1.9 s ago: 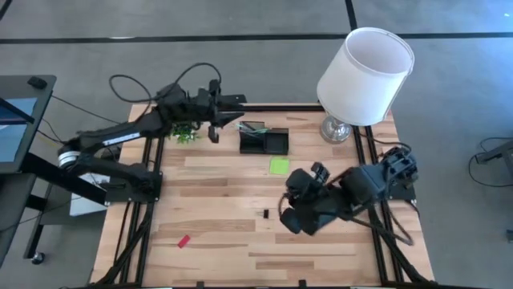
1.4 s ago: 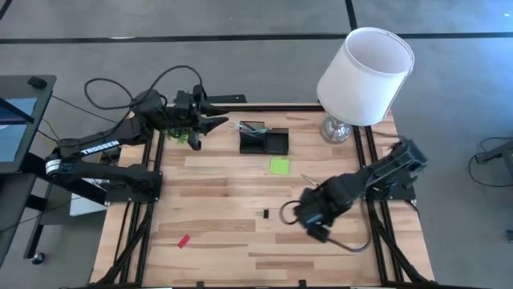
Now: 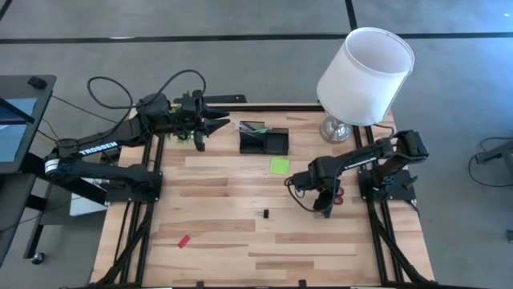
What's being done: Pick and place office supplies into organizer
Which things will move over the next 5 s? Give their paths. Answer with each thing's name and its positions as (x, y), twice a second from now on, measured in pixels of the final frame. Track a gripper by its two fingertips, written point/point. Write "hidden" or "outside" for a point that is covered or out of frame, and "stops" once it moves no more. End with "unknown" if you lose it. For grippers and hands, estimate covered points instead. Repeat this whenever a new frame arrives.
red-handled scissors: (325, 189) (325, 189) (325, 189) (325, 188) (318, 185) (298, 179) (279, 173) (263, 166) (253, 162) (252, 162) (249, 165)
robot's left gripper: (229, 114)/(230, 119) (229, 114)/(230, 120) (229, 114)/(230, 120) (229, 116)/(230, 122) (229, 118)/(230, 124) (229, 120)/(230, 126) (229, 129)/(230, 134) (231, 141)/(230, 147) (232, 136)/(230, 151) (246, 150)/(242, 164) (246, 148)/(243, 160)
robot's right gripper: (330, 200)/(332, 195) (335, 209)/(337, 203) (336, 210)/(338, 204) (335, 210)/(337, 205) (334, 210)/(335, 209) (316, 206)/(316, 205) (281, 199)/(282, 199) (255, 183)/(255, 183) (253, 179)/(253, 179) (249, 177)/(249, 177) (248, 176)/(248, 177)

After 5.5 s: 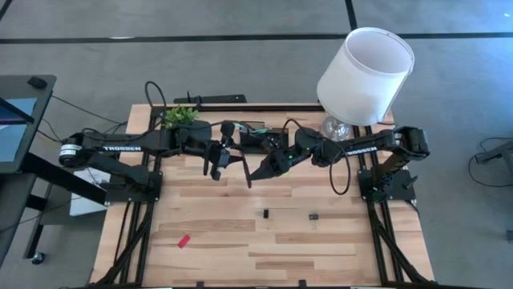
red-handled scissors: (246, 167) (245, 169) (245, 176) (239, 143) (234, 107) (245, 111) (256, 116) (263, 124) (267, 131) (267, 136) (267, 141)
robot's left gripper: (248, 152)/(246, 158) (246, 156)/(245, 158) (246, 163)/(245, 164) (247, 154)/(246, 155) (242, 113)/(242, 113) (262, 117)/(262, 117) (261, 124)/(261, 124) (257, 130)/(257, 131) stops
robot's right gripper: (248, 178)/(248, 178) (249, 177)/(247, 177) (249, 169)/(247, 170) (249, 151)/(247, 152) (287, 135)/(280, 132) (290, 161)/(284, 156) (288, 164)/(282, 157) (287, 166)/(282, 160) (286, 167)/(281, 161) (285, 169)/(280, 163) (287, 173)/(281, 167)

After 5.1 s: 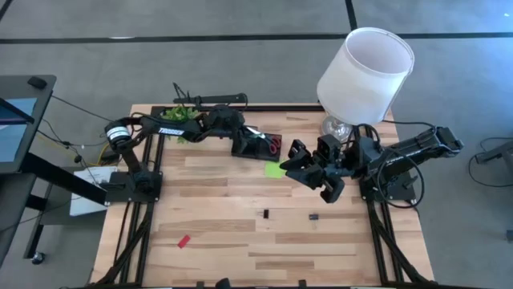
red-handled scissors: (267, 142) (265, 141) (263, 141) (263, 140) (264, 141) (265, 141) (266, 141) (267, 141) (265, 136) (261, 129) (252, 124)
robot's left gripper: (253, 131)/(253, 133) (245, 117)/(248, 122) (243, 123)/(247, 127) (242, 122)/(246, 126) (244, 125)/(248, 129) (251, 127)/(254, 130) (252, 127)/(254, 128) (256, 126)/(256, 126) (255, 120)/(255, 120) (253, 115)/(253, 115) (232, 103)/(232, 103)
robot's right gripper: (287, 173)/(281, 167) (285, 175)/(280, 168) (284, 176)/(279, 170) (284, 176)/(279, 170) (284, 176)/(279, 170) (284, 177)/(278, 170) (283, 176)/(278, 170) (283, 176)/(278, 170) (267, 167)/(268, 163) (265, 167)/(269, 165) (270, 154)/(274, 152)

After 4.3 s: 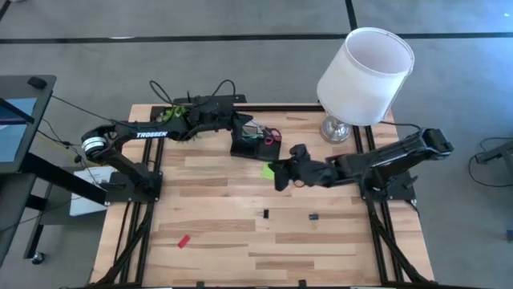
red-handled scissors: (265, 132) (256, 126) (248, 124) (244, 135) (244, 133) (244, 132) (245, 135) (254, 142) (270, 145) (274, 142) (269, 142)
robot's left gripper: (253, 117)/(253, 117) (243, 106)/(243, 106) (220, 103)/(220, 103) (218, 112)/(218, 112) (217, 109)/(217, 109) (218, 110)/(218, 110) (221, 115)/(221, 115) (218, 108)/(218, 111) (211, 101)/(212, 104) (211, 97)/(211, 101) (197, 87)/(199, 91)
robot's right gripper: (268, 165)/(272, 162) (266, 164)/(270, 161) (272, 140)/(276, 136) (260, 145)/(261, 140) (257, 143)/(259, 139) (254, 138)/(255, 135) (255, 142)/(256, 141) (266, 149)/(267, 148) (284, 158)/(285, 157) (282, 149)/(283, 148) (272, 137)/(273, 137)

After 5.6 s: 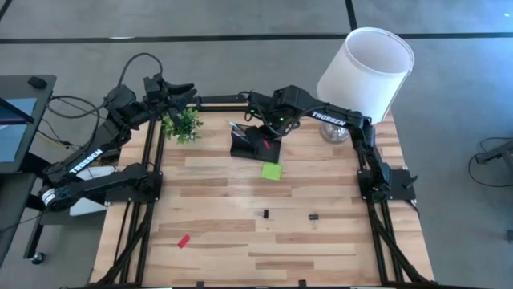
red-handled scissors: (262, 141) (255, 144) (249, 147) (248, 146) (247, 144) (253, 146) (254, 147) (251, 146) stops
robot's left gripper: (194, 84)/(196, 89) (194, 84)/(196, 89) (194, 84)/(196, 89) (194, 84)/(196, 89) (194, 84)/(196, 89) (194, 84)/(196, 89) (194, 84)/(196, 89) (195, 86)/(197, 90) (195, 87)/(198, 92) (203, 112)/(204, 115) (212, 136)/(213, 140)
robot's right gripper: (266, 140)/(267, 139) (257, 144)/(258, 143) (247, 148)/(251, 147) (245, 144)/(248, 143) (248, 137)/(250, 137) (257, 144)/(258, 144) (257, 144)/(259, 144) (248, 136)/(251, 136) (239, 122)/(239, 122) (237, 160)/(237, 160) (282, 200)/(282, 199)

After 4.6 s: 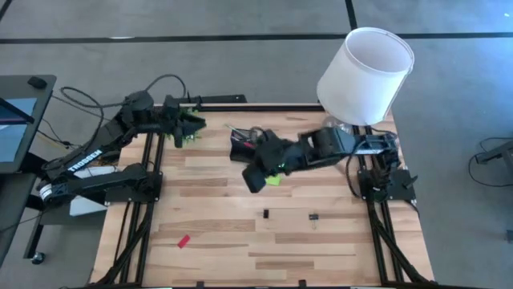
robot's left gripper: (205, 120)/(206, 124) (213, 142)/(213, 146) (208, 160)/(208, 164) (208, 158)/(209, 163) (208, 159)/(209, 163) (207, 166)/(208, 171) (206, 161)/(207, 166) (206, 163)/(208, 168) (206, 166)/(208, 171) (200, 170)/(200, 174) (193, 172)/(192, 176)
robot's right gripper: (247, 165)/(247, 165) (290, 214)/(290, 213) (303, 246)/(304, 245) (291, 253)/(291, 253) (280, 263)/(280, 261) (285, 275)/(284, 266) (283, 268)/(283, 257) (269, 261)/(268, 251) (260, 234)/(264, 228) (251, 185)/(257, 183) (262, 181)/(268, 177)

